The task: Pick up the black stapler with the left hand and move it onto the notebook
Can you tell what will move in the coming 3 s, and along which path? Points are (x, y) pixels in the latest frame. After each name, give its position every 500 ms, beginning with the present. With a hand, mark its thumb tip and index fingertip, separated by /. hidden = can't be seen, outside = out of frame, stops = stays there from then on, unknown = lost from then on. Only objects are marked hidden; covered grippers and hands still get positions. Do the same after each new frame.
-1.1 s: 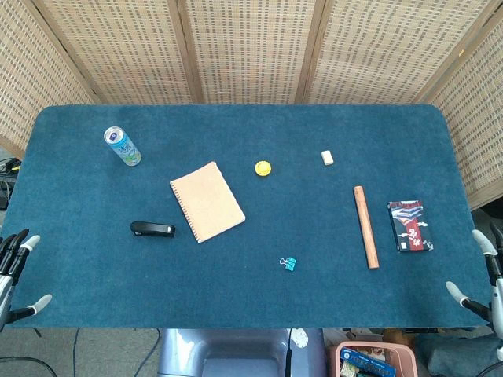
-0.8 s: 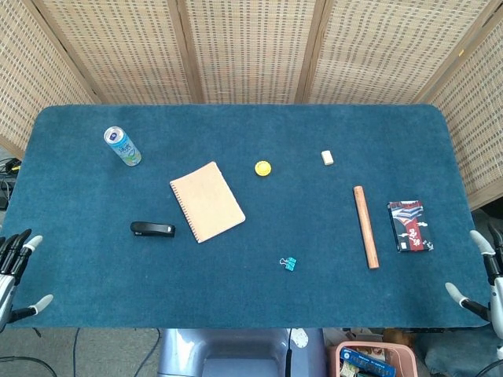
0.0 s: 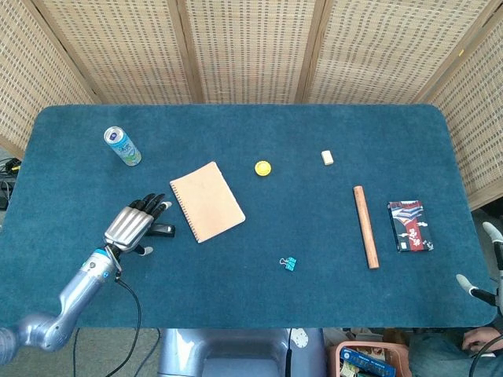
black stapler: (152, 229) (152, 228) (158, 218) (173, 199) hidden (197, 186) (206, 199)
left robot hand: (151, 250)/(170, 203) (158, 242)/(170, 213) (158, 230)/(171, 205) (171, 205)/(186, 183) (184, 195)/(198, 177) (198, 203)/(215, 183) (212, 216)/(234, 184)

